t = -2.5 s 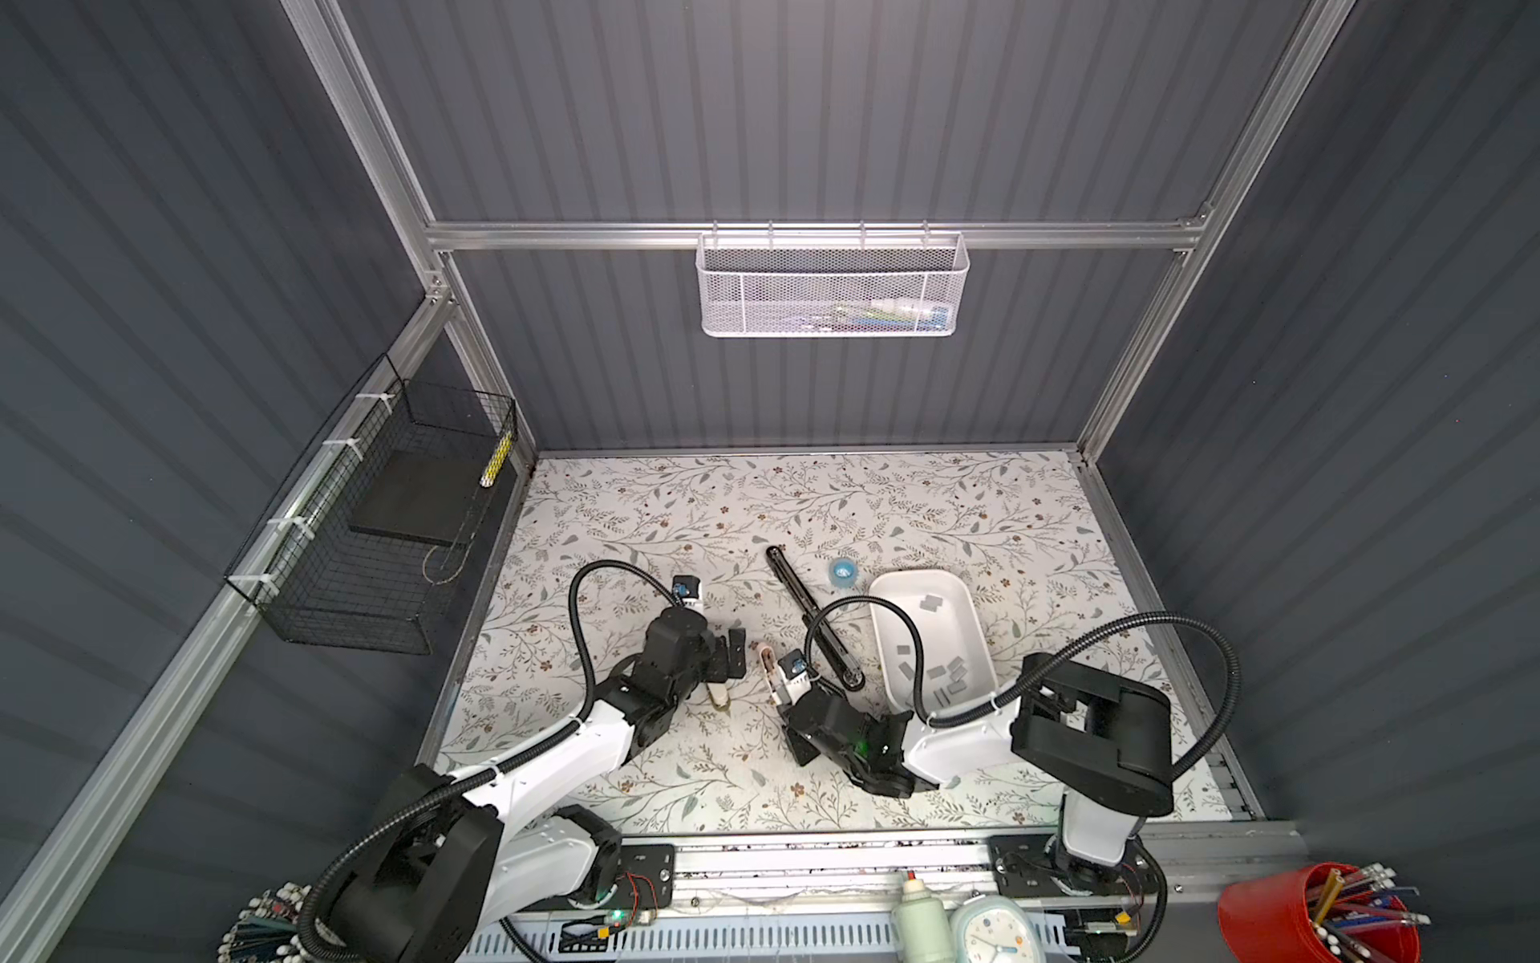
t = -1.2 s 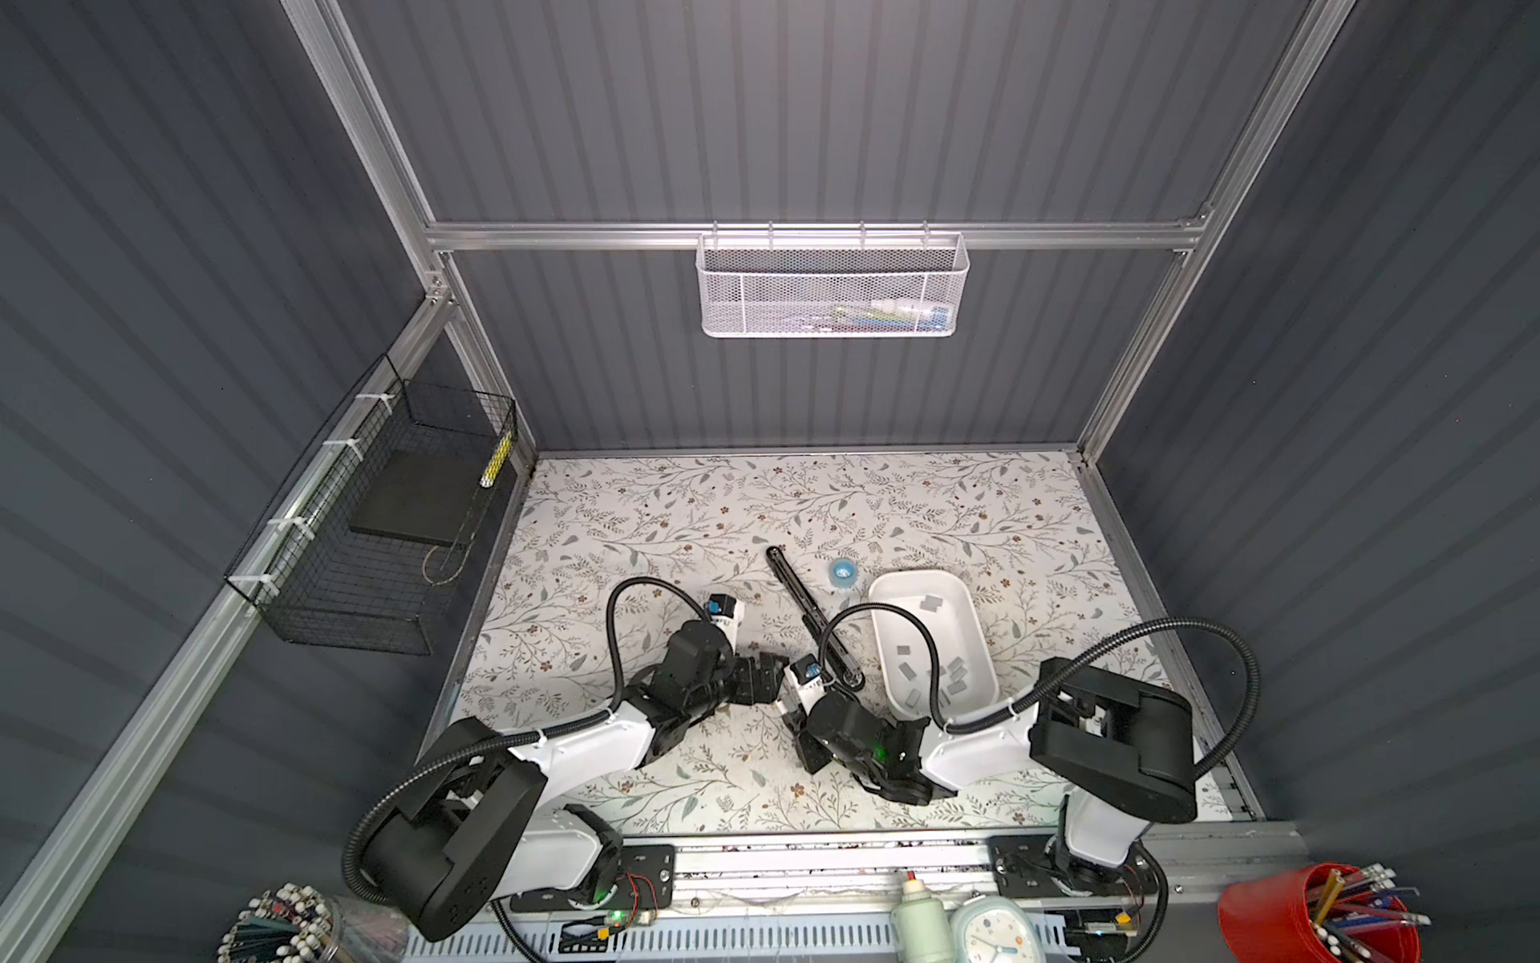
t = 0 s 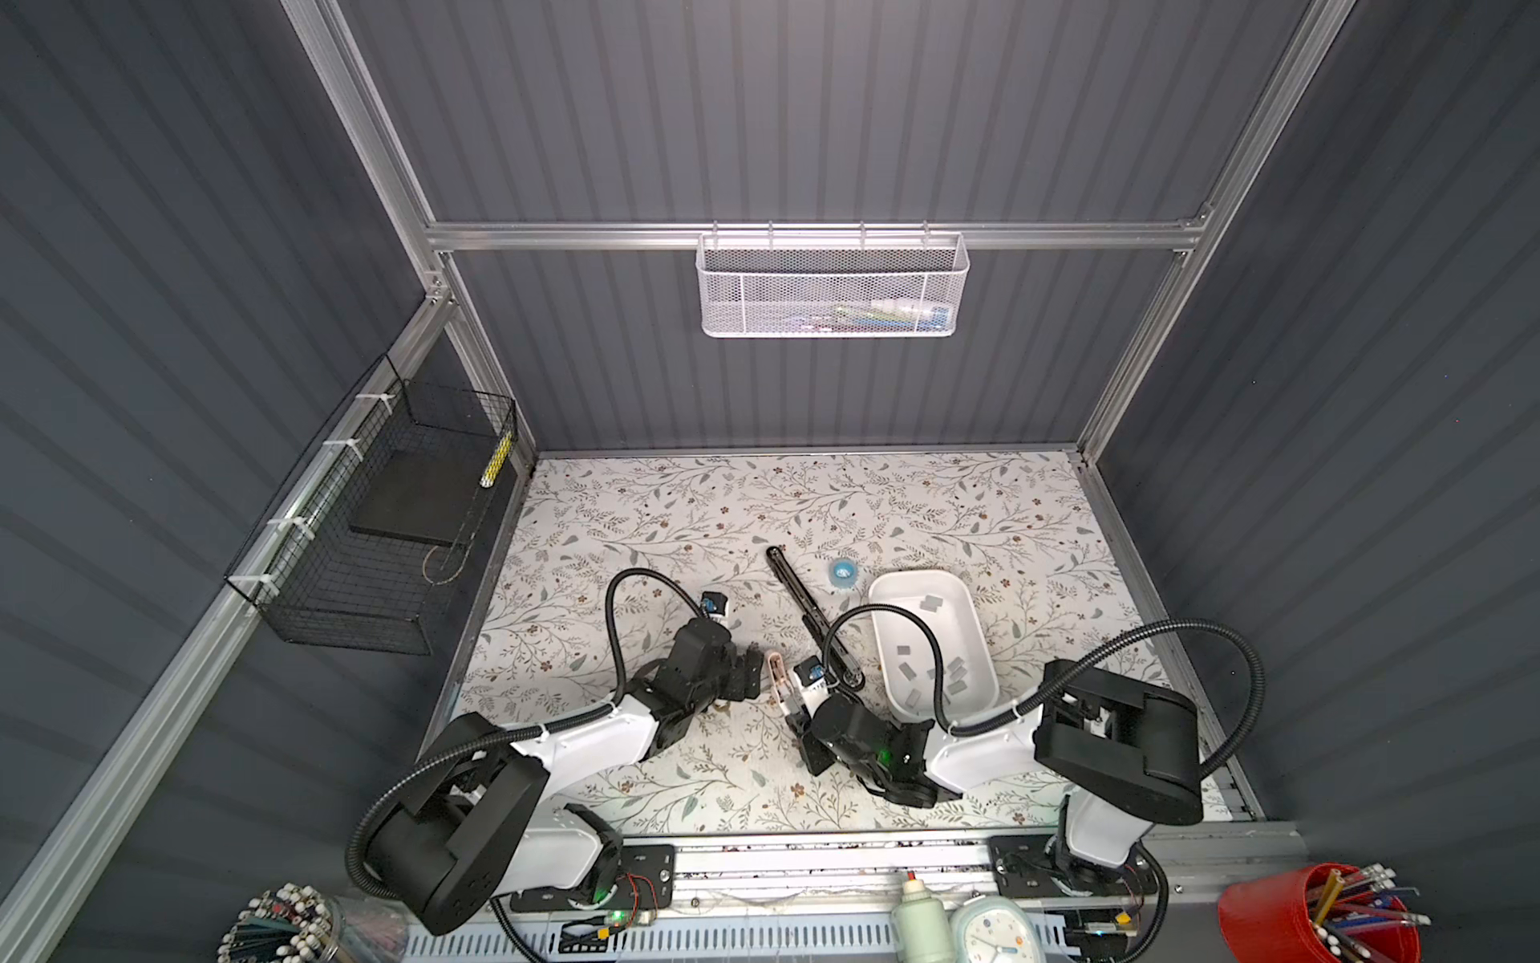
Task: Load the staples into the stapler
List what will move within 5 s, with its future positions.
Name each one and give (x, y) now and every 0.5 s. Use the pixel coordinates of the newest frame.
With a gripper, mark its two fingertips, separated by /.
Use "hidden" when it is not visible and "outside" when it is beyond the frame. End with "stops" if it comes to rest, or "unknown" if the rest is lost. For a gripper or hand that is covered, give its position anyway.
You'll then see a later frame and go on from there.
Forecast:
robot's left gripper: (714, 651)/(762, 657) (736, 644)/(782, 658) (745, 657)/(788, 676) (733, 647)/(780, 665) (726, 651)/(775, 669) (710, 638)/(763, 653) (698, 646)/(753, 659) stops
robot's right gripper: (788, 719)/(801, 710) (788, 720)/(801, 710) (788, 721)/(804, 709) (798, 727)/(824, 708) (797, 711)/(812, 698) (781, 690)/(797, 679) (794, 703)/(808, 693) (798, 694)/(813, 684) (782, 696)/(795, 685) stops

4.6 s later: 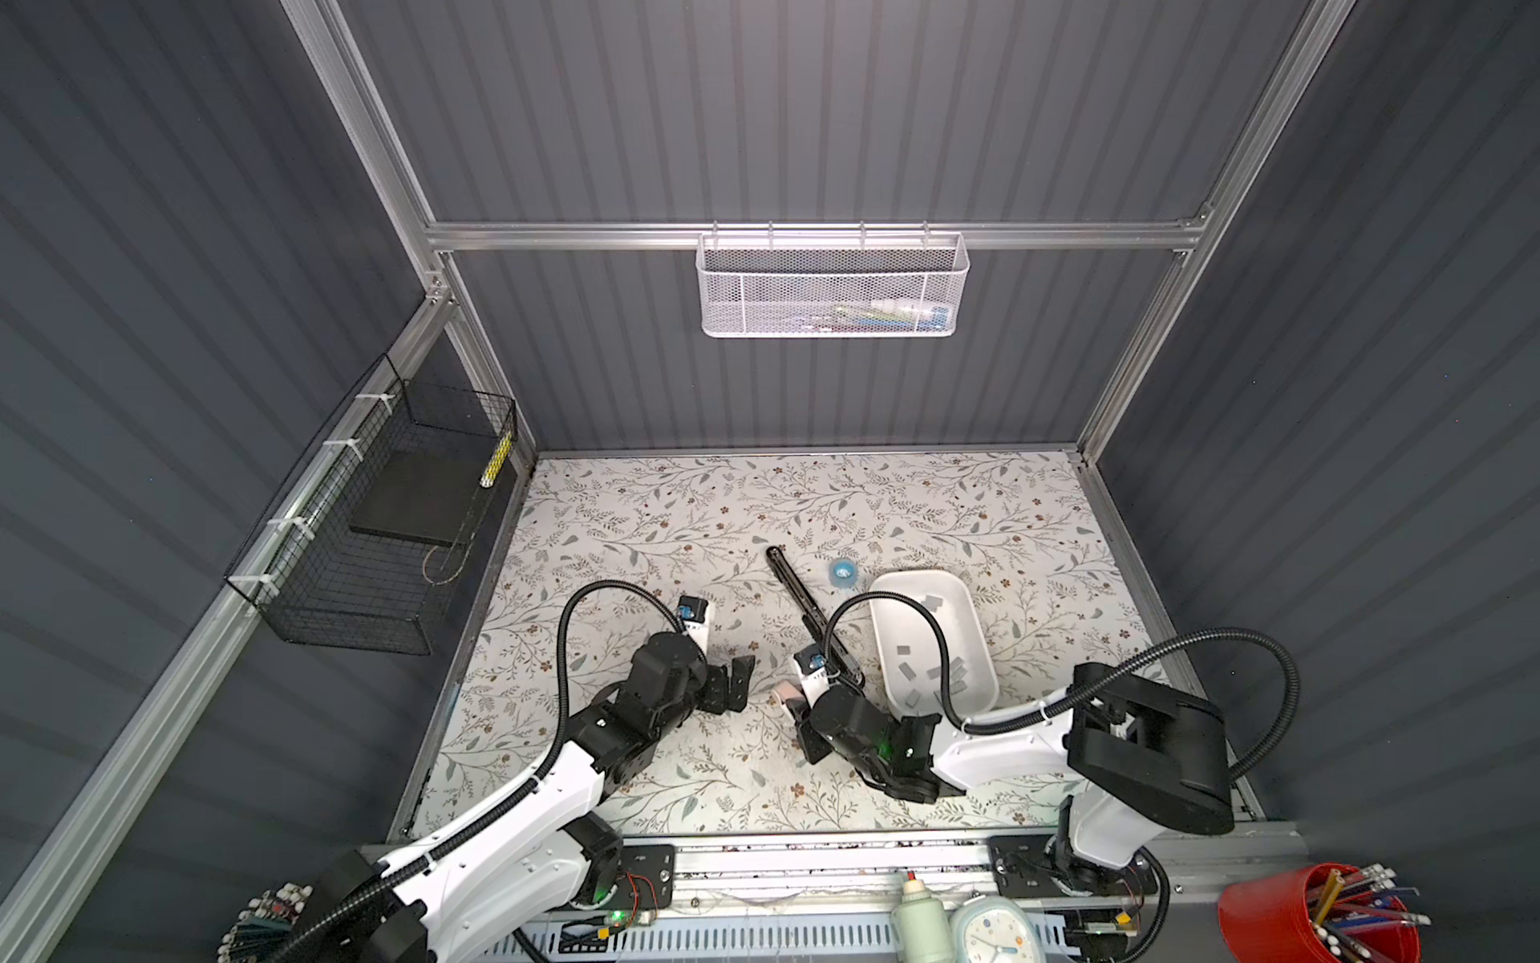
small pink stapler: (784, 696) (784, 696) (783, 695) (781, 694) (780, 693) (782, 693) (782, 693) hidden hidden (744, 691) (744, 691)
robot's left gripper: (696, 648)/(753, 660) (697, 647)/(753, 659) (697, 648)/(754, 660) (698, 648)/(754, 661) (698, 648)/(754, 660) (679, 628)/(740, 635) stops
robot's right gripper: (787, 703)/(801, 694) (787, 704)/(799, 696) (783, 704)/(795, 697) (778, 704)/(790, 698) (778, 715)/(797, 705) (781, 708)/(803, 696) (810, 717)/(830, 710) (779, 702)/(800, 694) (756, 679)/(776, 672) (777, 676)/(803, 666) (821, 667)/(862, 657)

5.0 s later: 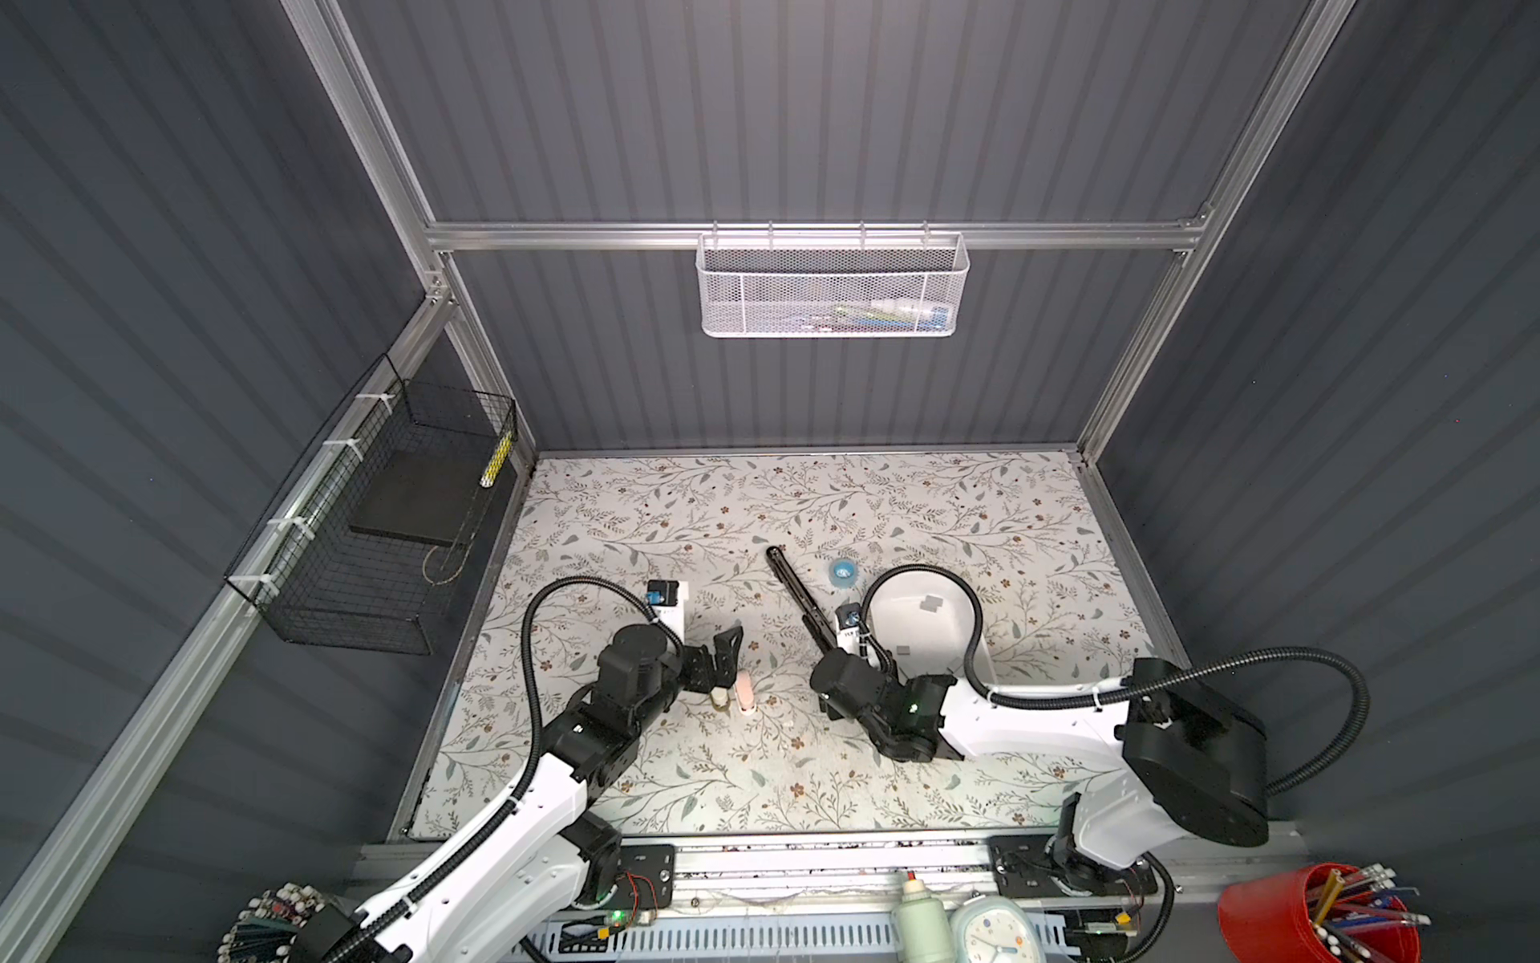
long black stapler: (816, 616) (816, 616) (814, 616) (809, 618) (807, 621) (798, 624) (784, 635) (771, 647) (767, 654) stops
robot's left gripper: (683, 624)/(740, 631) (683, 624)/(741, 631) (683, 624)/(741, 631) (685, 630)/(743, 632) (676, 621)/(734, 612) (698, 627)/(754, 621) (711, 629)/(764, 621) (728, 615)/(775, 603) (739, 593)/(776, 576) (741, 603)/(767, 591) (729, 616)/(755, 606)
robot's right gripper: (821, 667)/(861, 657) (817, 672)/(874, 658) (812, 667)/(856, 655) (813, 662)/(840, 654) (816, 663)/(836, 657) (815, 669)/(824, 666) (798, 678)/(807, 675) (789, 687)/(798, 684) (787, 694)/(795, 690) (782, 702)/(793, 695) (787, 702)/(808, 690)

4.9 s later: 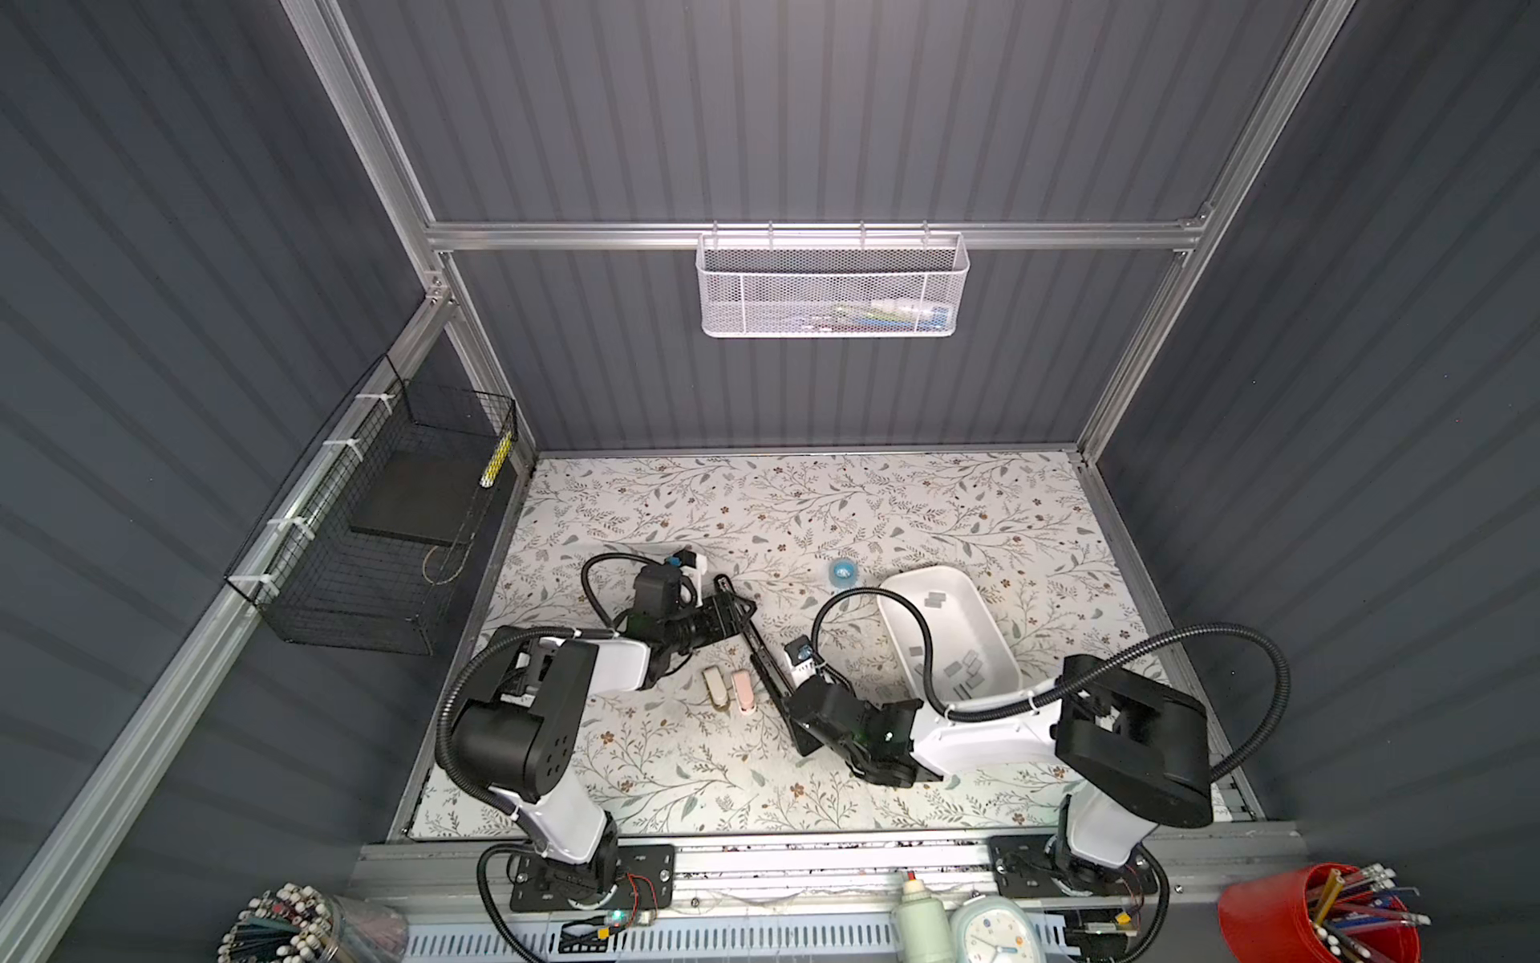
long black stapler: (765, 664) (768, 673) (768, 676) (769, 673) (765, 669) (767, 670) (774, 672) (782, 677) (789, 688) stops
robot's left gripper: (730, 616)/(756, 606) (729, 612)/(755, 605) (711, 619)/(744, 607) (712, 629)/(745, 615) (726, 617)/(756, 602) (737, 606)/(761, 593) (745, 602)/(761, 596) (761, 605)/(781, 608) (762, 623)/(790, 637) (761, 634)/(795, 658) (760, 638)/(800, 671)

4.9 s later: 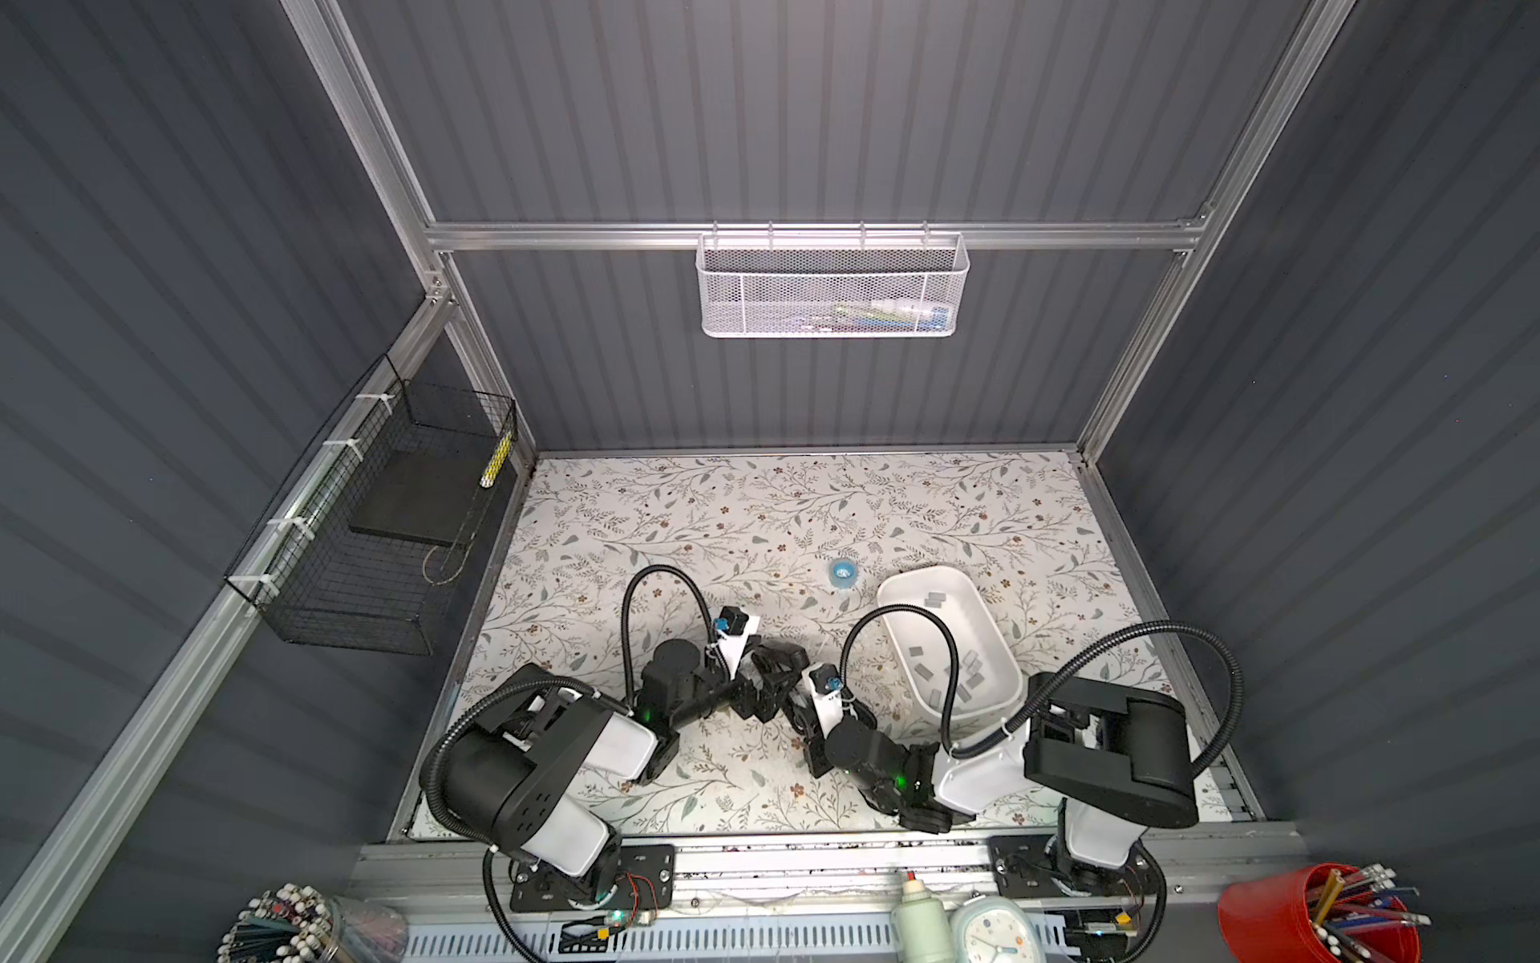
robot's left gripper: (760, 638)/(799, 671) (761, 650)/(797, 688) (758, 630)/(795, 674) (732, 623)/(778, 655) (731, 628)/(774, 652) (739, 634)/(777, 656) (744, 633)/(781, 654) (752, 638)/(788, 657) (759, 632)/(793, 650) (762, 625)/(795, 643) (747, 609)/(792, 626)

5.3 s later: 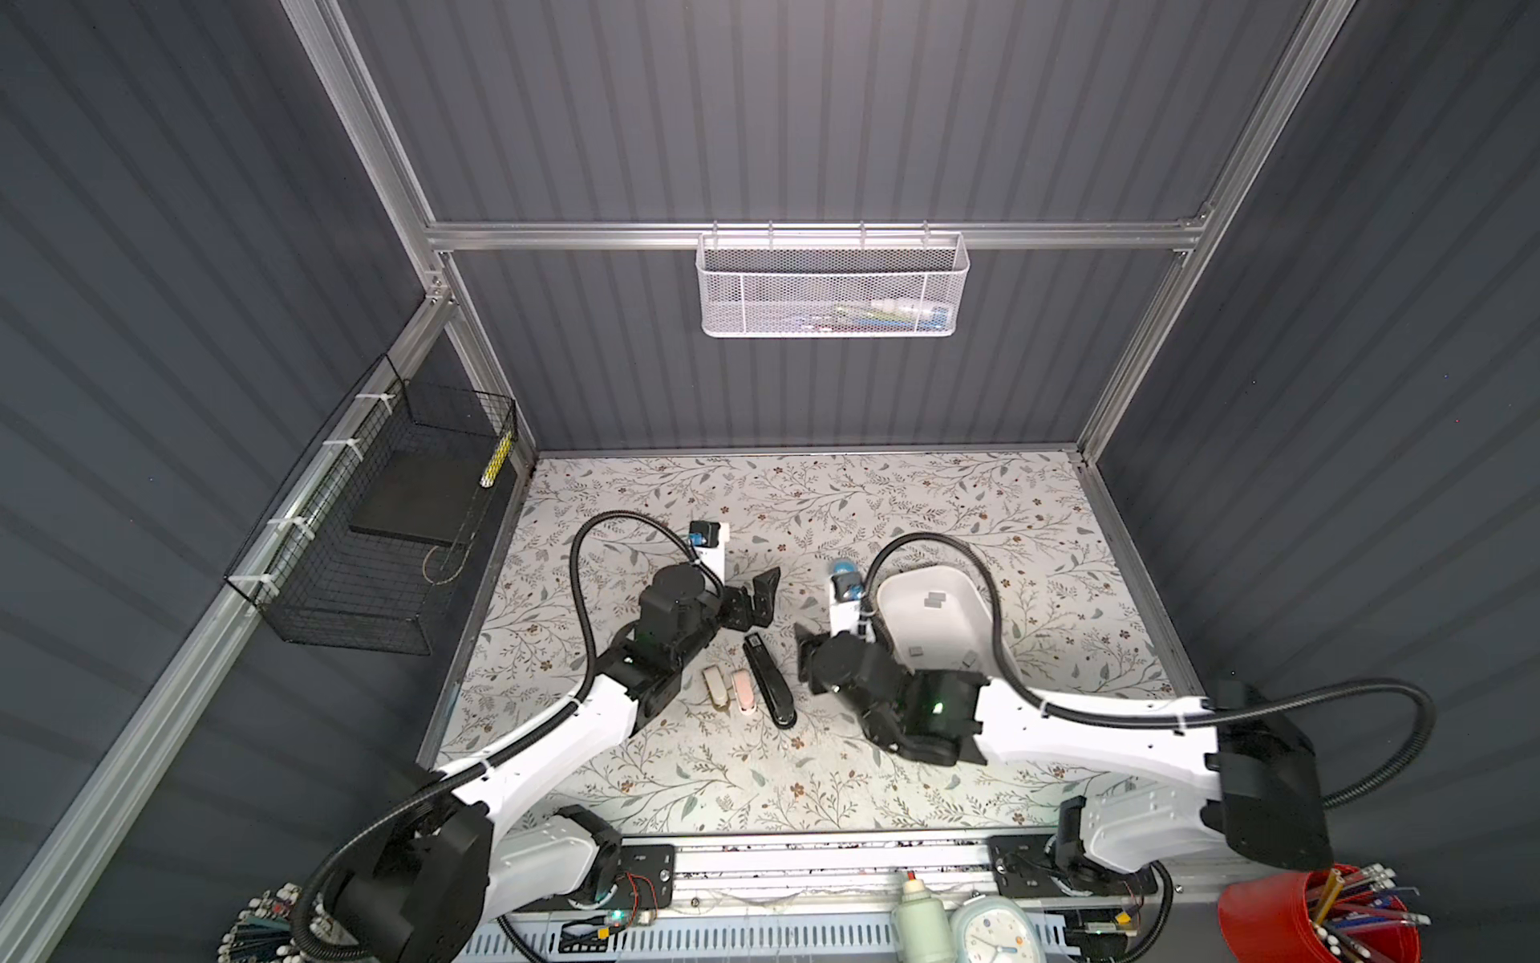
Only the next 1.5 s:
robot's left gripper: (721, 562)/(779, 573) (633, 559)/(698, 552) (583, 604)/(642, 601) (578, 600)/(636, 591)
robot's right gripper: (795, 627)/(842, 617) (1037, 540)/(1103, 567) (1026, 567)/(1087, 581) (1018, 568)/(1078, 581)

